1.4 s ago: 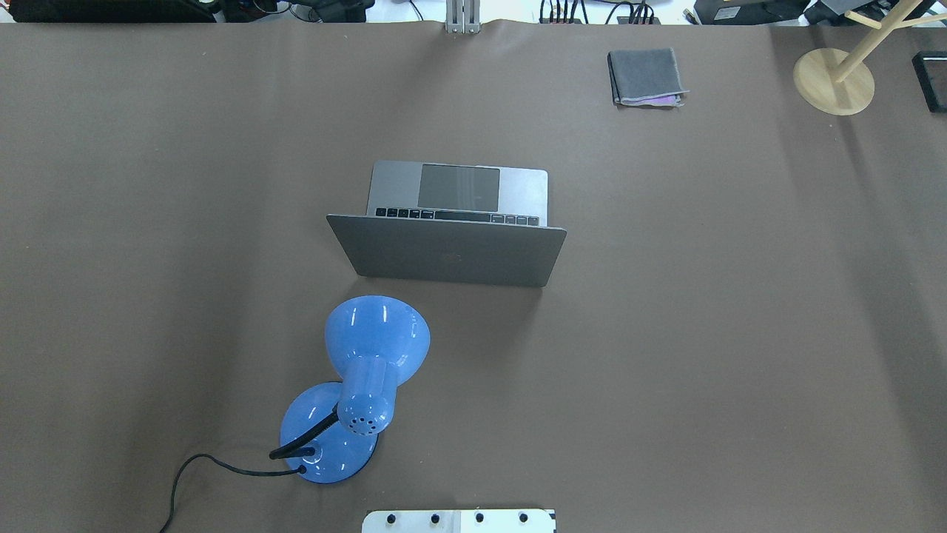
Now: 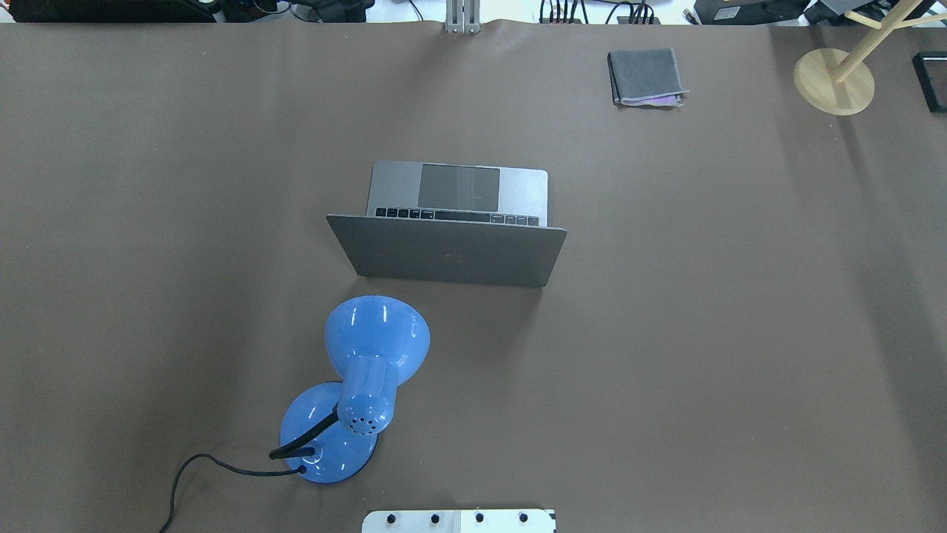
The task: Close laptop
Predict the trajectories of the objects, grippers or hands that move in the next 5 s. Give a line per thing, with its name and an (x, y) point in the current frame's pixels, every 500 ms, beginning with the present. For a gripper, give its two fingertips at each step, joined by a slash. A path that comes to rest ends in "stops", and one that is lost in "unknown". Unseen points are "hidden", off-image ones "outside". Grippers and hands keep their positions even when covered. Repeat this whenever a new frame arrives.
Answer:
robot's left gripper: outside outside outside outside (84, 174)/(116, 194) (202, 243)/(217, 249) (289, 275)/(289, 275) (345, 270)/(345, 270) (356, 259)/(356, 259) (357, 248)/(357, 248) (357, 232)/(357, 232)
robot's right gripper: outside outside outside (907, 230)/outside (781, 249)/(821, 252) (716, 283)/(729, 286) (648, 288)/(648, 288) (583, 273)/(583, 273) (547, 261)/(547, 261) (545, 253)/(545, 253) (546, 236)/(546, 236)

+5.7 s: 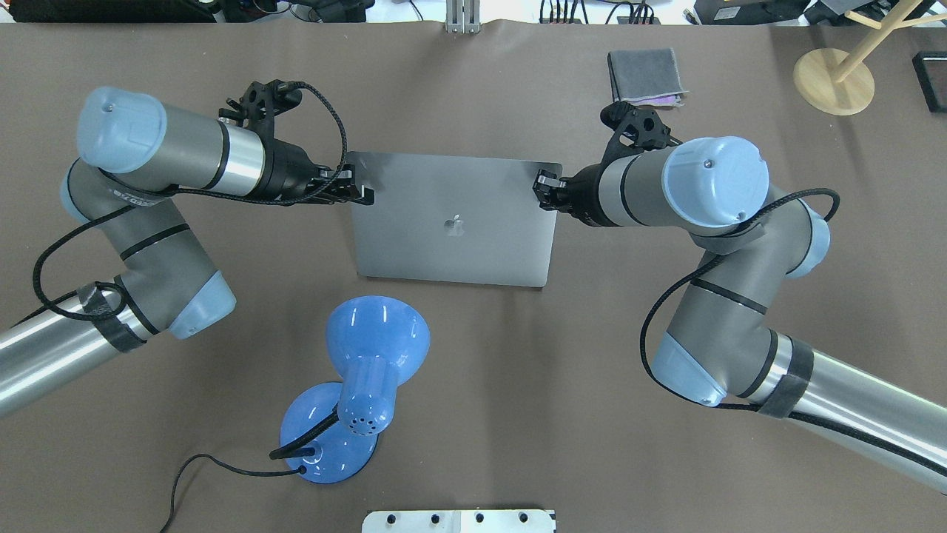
robot's left gripper: (373, 200)/(373, 200) (374, 178)/(374, 178) (374, 176)/(374, 176) (335, 164)/(335, 164) (203, 133)/(209, 132) (27, 139)/(64, 148) outside outside outside outside outside
robot's right gripper: (542, 206)/(542, 206) (542, 199)/(542, 199) (538, 194)/(538, 194) (578, 174)/(578, 175) (683, 172)/(702, 179) (824, 200)/(878, 205) outside outside outside outside outside

